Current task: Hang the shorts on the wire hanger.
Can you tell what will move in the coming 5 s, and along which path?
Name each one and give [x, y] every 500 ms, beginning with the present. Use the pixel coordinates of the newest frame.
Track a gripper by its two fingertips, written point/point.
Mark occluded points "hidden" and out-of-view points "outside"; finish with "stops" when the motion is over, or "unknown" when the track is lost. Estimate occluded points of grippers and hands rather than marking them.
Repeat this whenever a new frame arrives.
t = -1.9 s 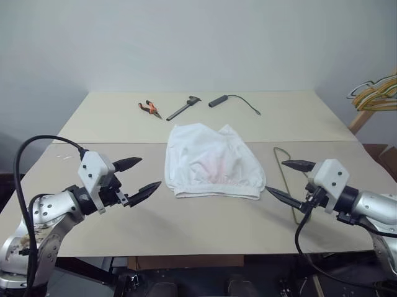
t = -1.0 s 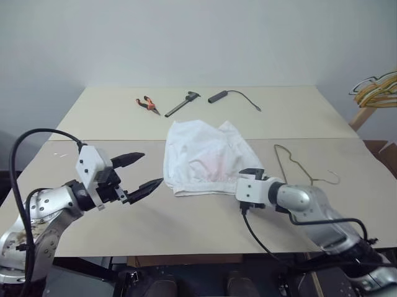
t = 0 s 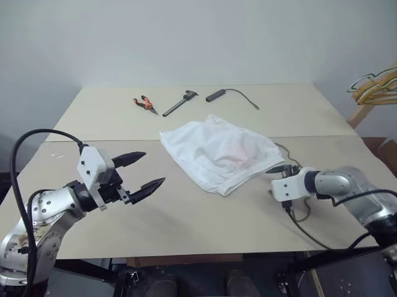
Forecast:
white shorts: [222, 153] [223, 153] [223, 153] [224, 157] [222, 159] [212, 159] [201, 160] [210, 63] [189, 119] [174, 170] [177, 189]
olive green wire hanger: [298, 179] [298, 179] [298, 179] [298, 179] [296, 178] [297, 178] [298, 179] [294, 176] [270, 168] [278, 172] [283, 174]
left gripper: [146, 153]/[166, 178] [146, 152]/[165, 177] [150, 152]/[166, 176] [157, 154]/[163, 176] [162, 157]/[162, 170] [143, 165]/[143, 173] [123, 173]/[123, 176] outside [123, 160]/[122, 163] [120, 225]/[121, 231] [130, 252]/[128, 264]
right gripper: [265, 172]/[269, 192] [225, 175]/[222, 194] [230, 180]/[229, 184] [243, 185]/[243, 190] [249, 183]/[250, 188] [242, 164]/[242, 168] [234, 145]/[234, 148] [279, 21]/[277, 25] [247, 121]/[247, 125] [235, 182]/[236, 186] [249, 199]/[249, 207]

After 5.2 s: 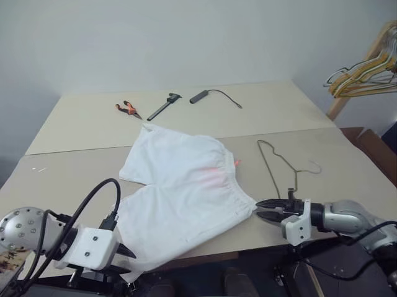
white shorts: [180, 195] [185, 201] [184, 201] [184, 201] [177, 203] [169, 205] [168, 205] [172, 204] [179, 202] [180, 201] [184, 202]
olive green wire hanger: [283, 174] [291, 178] [299, 171] [288, 132] [246, 135] [239, 133] [239, 139] [235, 147] [233, 152] [253, 164] [287, 181]
left gripper: [136, 257]/[131, 272] [147, 175]/[148, 200] [165, 166]/[167, 190] [172, 130]/[181, 150] [182, 126]/[189, 139] [199, 156]/[200, 159] [196, 158]/[197, 161] [192, 162]/[193, 165] [191, 163]/[192, 166] [177, 147]/[178, 169] [170, 149]/[172, 179]
right gripper: [256, 204]/[256, 213] [308, 176]/[294, 192] [298, 187]/[295, 192] [299, 161]/[297, 164] [286, 139]/[284, 142] [279, 132]/[276, 137] [278, 136]/[274, 149] [280, 146]/[275, 169] [266, 167]/[264, 171] [281, 194]/[279, 197] [301, 218]/[300, 221]

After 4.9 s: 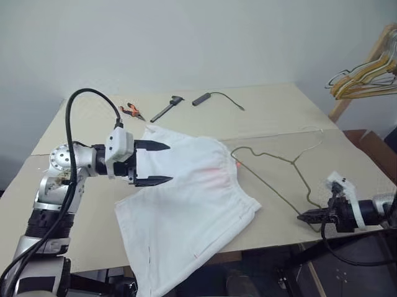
white shorts: [182, 202] [189, 202] [187, 202] [184, 201] [187, 200] [188, 199] [184, 198] [177, 200] [173, 201] stops
olive green wire hanger: [285, 178] [298, 192] [287, 181] [267, 171] [251, 167] [243, 157] [222, 144] [210, 137] [207, 136] [203, 135] [203, 135]
left gripper: [171, 148]/[173, 178] [166, 153]/[169, 184] [166, 152]/[169, 183] [165, 154]/[169, 186] [164, 154]/[169, 186] [161, 149]/[166, 181] [157, 120]/[158, 153] [164, 126]/[163, 153] [163, 142]/[164, 146] [159, 151]/[161, 155] [159, 149]/[161, 153]
right gripper: [298, 215]/[297, 218] [313, 230]/[311, 233] [300, 219]/[298, 222] [283, 206]/[281, 209] [266, 196]/[265, 199] [258, 183]/[257, 186] [249, 169]/[248, 172] [246, 161]/[244, 164] [255, 156]/[251, 161] [282, 147]/[265, 161] [229, 170]/[219, 178]

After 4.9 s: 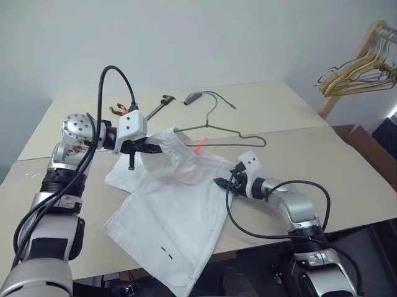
white shorts: [172, 202] [185, 203] [200, 198] stops
olive green wire hanger: [206, 133] [191, 143] [186, 157] [196, 152] [200, 150] [199, 148] [199, 149] [202, 149] [209, 149] [212, 151] [208, 159]
left gripper: [161, 148]/[163, 152] [151, 155]/[154, 158] [145, 165]/[147, 167] [156, 160]/[159, 162] [159, 159]/[161, 161] [157, 159]/[159, 161] [151, 155]/[151, 164] [145, 152]/[145, 161] [140, 153]/[141, 158] [136, 152]/[139, 156] [134, 145]/[136, 155]
right gripper: [227, 171]/[214, 180] [239, 167]/[237, 170] [254, 157]/[252, 158] [251, 126]/[242, 140] [220, 130]/[215, 139] [200, 140]/[199, 143] [201, 140]/[200, 144] [204, 140]/[203, 144] [211, 140]/[209, 144] [214, 143]/[213, 146] [211, 149]/[210, 152]

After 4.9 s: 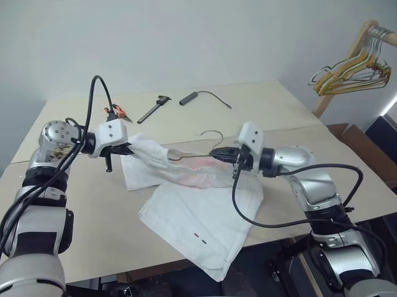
white shorts: [197, 200] [201, 197] [203, 190] [203, 189] [202, 191] [202, 193] [202, 193] [200, 193] [198, 192] [206, 186] [226, 187]
olive green wire hanger: [207, 161] [212, 150] [212, 140] [208, 138] [205, 139] [205, 145] [204, 155] [203, 157] [201, 153] [209, 142] [240, 138]
left gripper: [132, 145]/[135, 153] [143, 145]/[140, 159] [158, 137]/[156, 151] [167, 115]/[166, 141] [170, 120]/[174, 147] [167, 131]/[175, 149] [163, 133]/[172, 148] [160, 133]/[170, 147] [158, 132]/[169, 145] [163, 122]/[171, 141] [167, 99]/[176, 127]
right gripper: [210, 152]/[209, 154] [215, 140]/[213, 143] [213, 129]/[212, 132] [213, 127]/[211, 130] [211, 129]/[210, 133] [222, 130]/[218, 139] [251, 129]/[241, 150] [251, 140]/[242, 159] [232, 161]/[227, 168] [236, 163]/[234, 166] [264, 167]/[262, 170]

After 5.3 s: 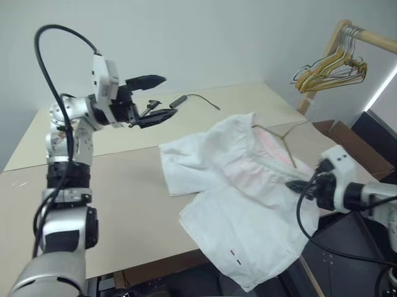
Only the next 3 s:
white shorts: [243, 197] [313, 173] [355, 169] [366, 181] [370, 190] [372, 195] [370, 195]
olive green wire hanger: [275, 147] [356, 128] hidden hidden hidden hidden hidden
left gripper: [166, 79]/[177, 110] [193, 58]/[208, 86] [194, 49]/[211, 72] [195, 51]/[212, 73] [197, 57]/[215, 81] [196, 61]/[214, 87] [191, 64]/[209, 92]
right gripper: [287, 183]/[285, 184] [348, 161]/[348, 166] outside outside outside outside outside

